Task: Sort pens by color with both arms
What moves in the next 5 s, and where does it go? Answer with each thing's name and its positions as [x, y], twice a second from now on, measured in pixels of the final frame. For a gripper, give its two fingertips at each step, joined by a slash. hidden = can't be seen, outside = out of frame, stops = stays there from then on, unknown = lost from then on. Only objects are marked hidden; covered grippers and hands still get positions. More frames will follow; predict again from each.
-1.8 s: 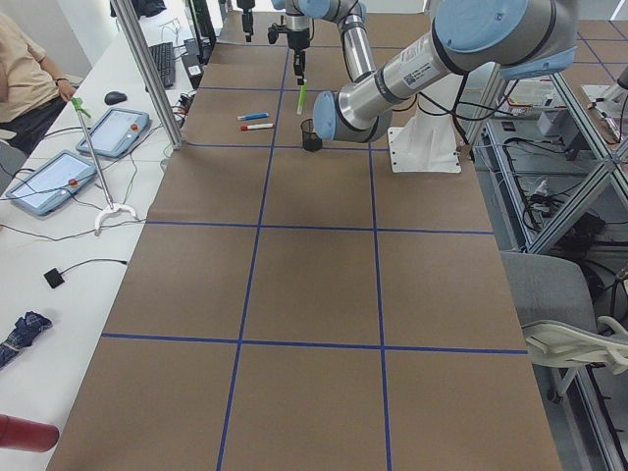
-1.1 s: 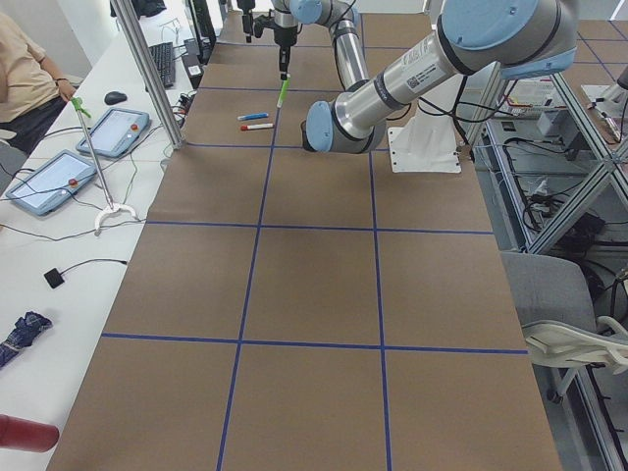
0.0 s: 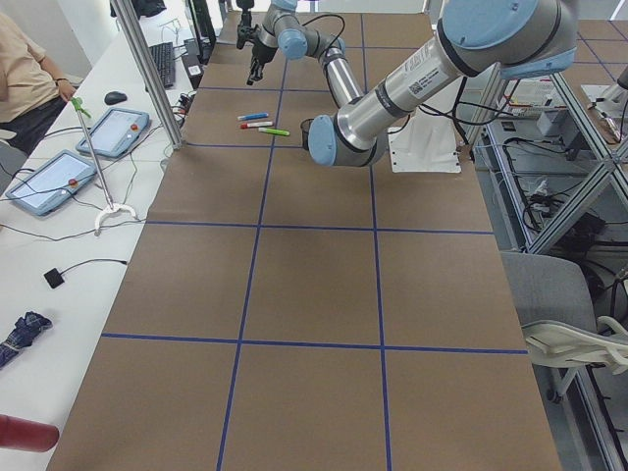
robot's left gripper: [249, 85]/[249, 85] [249, 91]/[249, 88] [262, 99]/[263, 86] [262, 122]/[268, 108] [253, 143]/[263, 128] [245, 154]/[258, 137] stops
robot's right gripper: [248, 41]/[249, 33] [248, 41]/[249, 34] [250, 43]/[253, 36] [260, 56]/[267, 50] [280, 82]/[289, 71] [294, 110]/[304, 96] [301, 124]/[311, 109] [309, 129]/[316, 117] [312, 131]/[318, 121] [312, 133]/[317, 123] [313, 132]/[317, 126]

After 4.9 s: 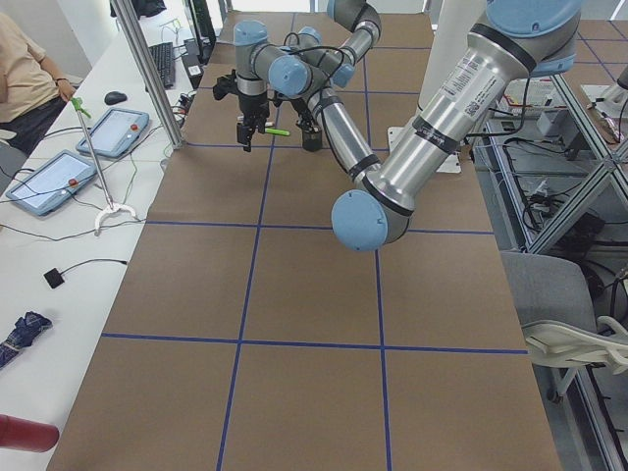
yellow marker pen: hidden hidden [310, 136] [306, 126] [295, 117] [284, 109] [276, 108] [272, 121] [268, 133] [265, 142] [265, 142]
robot's left gripper: [248, 151]/[261, 134] [248, 150]/[261, 134] [248, 150]/[261, 134] [248, 151]/[261, 134] [250, 150]/[263, 133] [250, 151]/[263, 134] [250, 152]/[262, 135] [249, 154]/[262, 137] [249, 155]/[261, 138] [248, 158]/[261, 140] [233, 177]/[248, 159]
robot's right gripper: [313, 132]/[317, 125] [314, 131]/[316, 128] [312, 129]/[313, 126] [306, 119]/[307, 116] [297, 100]/[298, 97] [279, 102]/[280, 99] [266, 118]/[266, 115] [268, 128]/[269, 125] [265, 129]/[266, 120] [251, 115]/[254, 100] [243, 86]/[244, 74]

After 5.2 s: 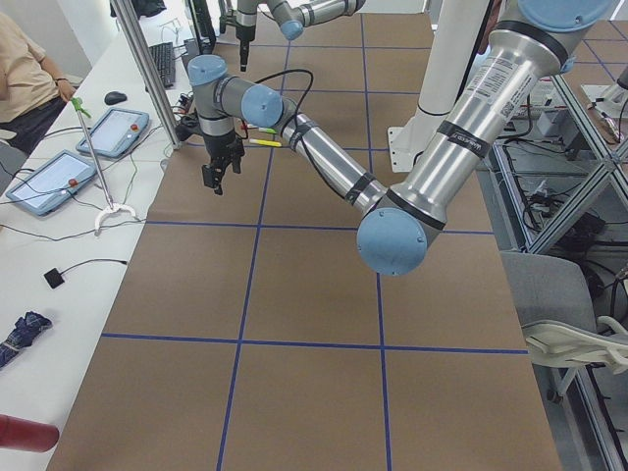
robot's left gripper: [221, 191]/[238, 172] [202, 239]/[221, 215] [215, 300]/[232, 270] [249, 347]/[261, 312] [268, 340]/[276, 304] [274, 338]/[282, 301] stops
robot's right gripper: [242, 72]/[243, 61] [251, 42]/[248, 32] [270, 22]/[265, 13] [291, 14]/[287, 6] [300, 12]/[296, 4] [300, 10]/[298, 2] stops

